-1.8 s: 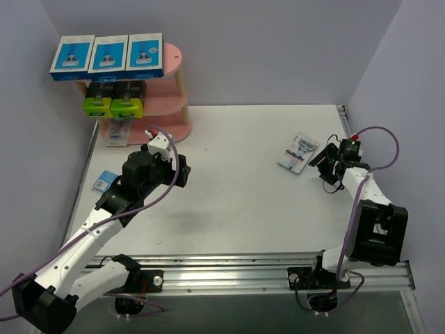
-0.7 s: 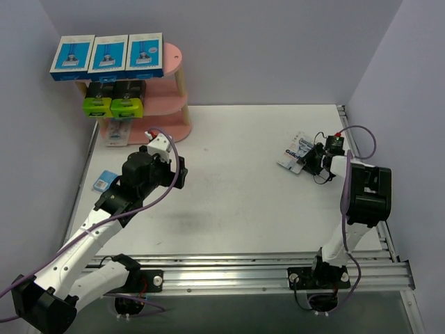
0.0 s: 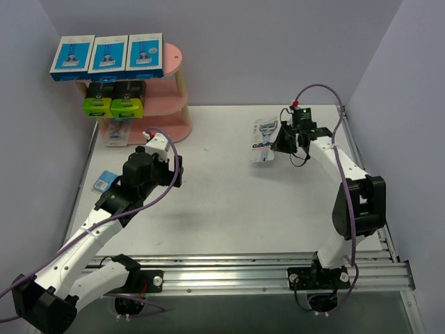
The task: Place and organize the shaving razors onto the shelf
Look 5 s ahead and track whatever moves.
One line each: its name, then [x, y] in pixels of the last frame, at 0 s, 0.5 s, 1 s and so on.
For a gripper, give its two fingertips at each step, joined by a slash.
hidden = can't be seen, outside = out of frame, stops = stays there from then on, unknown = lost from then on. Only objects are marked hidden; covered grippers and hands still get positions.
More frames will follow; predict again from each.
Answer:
Gillette razor blister pack: [264, 140] [247, 154] [244, 171] [243, 178] [244, 178] [245, 178] [246, 177] [246, 177] [247, 177] [249, 175] [237, 167]
robot's left gripper: [159, 162]/[182, 168] [146, 161]/[171, 165] [118, 160]/[146, 158] stops
robot's right gripper: [272, 148]/[274, 149] [259, 165]/[262, 164] [247, 179]/[256, 173] [224, 185]/[244, 175] [232, 193]/[248, 185] [240, 194]/[250, 188] [249, 189]/[251, 188] [242, 183]/[252, 177] [240, 188]/[250, 181] [246, 181]/[250, 178] [242, 175]/[243, 174]

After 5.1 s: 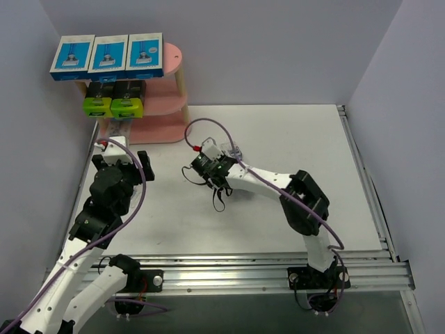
Gillette razor blister pack: [234, 166] [214, 170] [206, 185] [198, 200] [195, 207] [196, 206] [196, 205] [203, 198] [207, 193] stops
robot's left gripper: [120, 159]/[147, 157] [112, 160]/[140, 156] [113, 160]/[141, 156] [117, 160]/[144, 157] [115, 160]/[143, 157] [109, 161]/[137, 156] [109, 161]/[137, 156] [110, 161]/[138, 156] [128, 157]/[155, 158] [170, 161]/[190, 173] [190, 166]/[200, 182]
robot's right gripper: [235, 170]/[237, 169] [213, 174]/[215, 173] [197, 196]/[199, 195] [210, 185]/[224, 183] [188, 214]/[203, 205] [187, 226]/[189, 224] [186, 229]/[188, 228] [215, 215]/[217, 214] [233, 199]/[235, 198] [241, 194]/[245, 194] [253, 193]/[256, 194]

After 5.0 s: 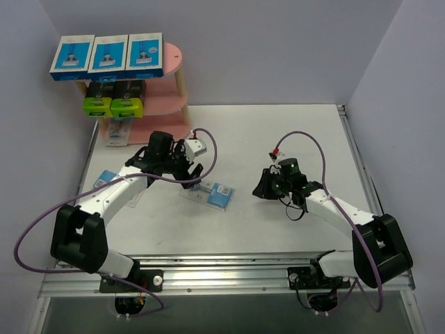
Gillette razor blister pack: [207, 193] [207, 193] [207, 193] [206, 189] [196, 182] [168, 171] [150, 157] [142, 149] [143, 148] [143, 152] [144, 155]
robot's left gripper: [190, 165]/[200, 181] [200, 176]/[204, 193] [205, 181]/[207, 197] [207, 184]/[208, 188] [195, 180]/[195, 180] [163, 167]/[163, 167] [140, 156]/[140, 156] [133, 142]/[137, 142] [135, 143]/[142, 144] [125, 144]/[146, 144] [123, 155]/[146, 152]

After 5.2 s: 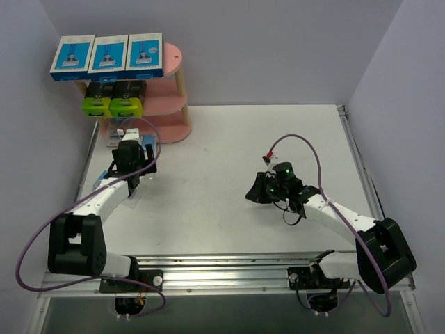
robot's left gripper: [129, 167]/[150, 163] [138, 173]/[149, 172] [140, 171]/[150, 170] [143, 170]/[151, 169] [142, 166]/[149, 165] [138, 160]/[146, 159] [136, 166]/[146, 165] [139, 169]/[149, 168] [139, 167]/[149, 166] [137, 160]/[149, 159] [132, 162]/[147, 161]
robot's right gripper: [246, 196]/[248, 196] [246, 195]/[248, 195] [246, 195]/[248, 195] [246, 197]/[248, 197] [246, 198]/[248, 198] [246, 199]/[248, 199] [245, 196]/[247, 196] [245, 197]/[247, 197] [244, 199]/[246, 200] [243, 199]/[245, 199] [235, 191]/[239, 191]

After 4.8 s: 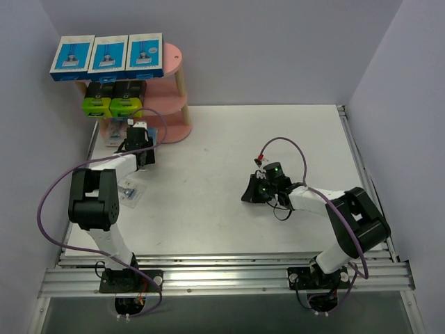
Gillette razor blister pack: [145, 149] [145, 149] [145, 149] [145, 149] [145, 149] [144, 149] [143, 149] [141, 150] [148, 153] [152, 156] [152, 157]
robot's left gripper: [136, 160]/[149, 159] [118, 154]/[138, 151] [113, 164]/[138, 159] [112, 164]/[139, 159] [116, 165]/[143, 162] [120, 166]/[147, 164] stops
robot's right gripper: [242, 198]/[243, 198] [214, 181]/[220, 181] [171, 167]/[179, 169] [154, 159]/[162, 163] [153, 150]/[161, 155] [147, 150]/[155, 154] [147, 152]/[153, 155] [150, 154]/[152, 155] [158, 154]/[159, 155] [187, 158]/[188, 159] [173, 150]/[179, 153]

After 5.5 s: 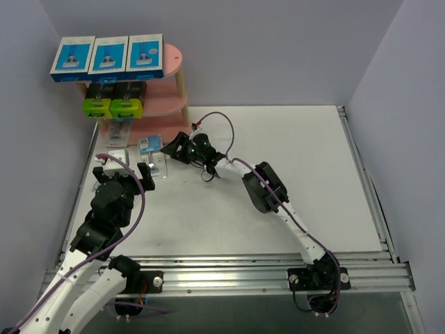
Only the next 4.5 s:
Gillette razor blister pack: [152, 157] [152, 157] [155, 157] [171, 154] [190, 142] [190, 142] [184, 146] [179, 151] [177, 156] [176, 156]
robot's left gripper: [121, 168]/[148, 165] [121, 168]/[148, 166] [121, 168]/[148, 166] [121, 168]/[148, 166] [152, 184]/[171, 181] [173, 194]/[181, 186] [174, 186]/[179, 180] [175, 184]/[180, 178] [177, 180]/[179, 176] [178, 176]/[179, 176]
robot's right gripper: [160, 151]/[169, 156] [150, 154]/[160, 158] [155, 159]/[157, 159] [171, 160]/[173, 161] [201, 139]/[202, 141] [203, 144]/[204, 145] [191, 148]/[192, 150] [188, 153]/[189, 154] [186, 156]/[187, 158] [186, 159]/[187, 161]

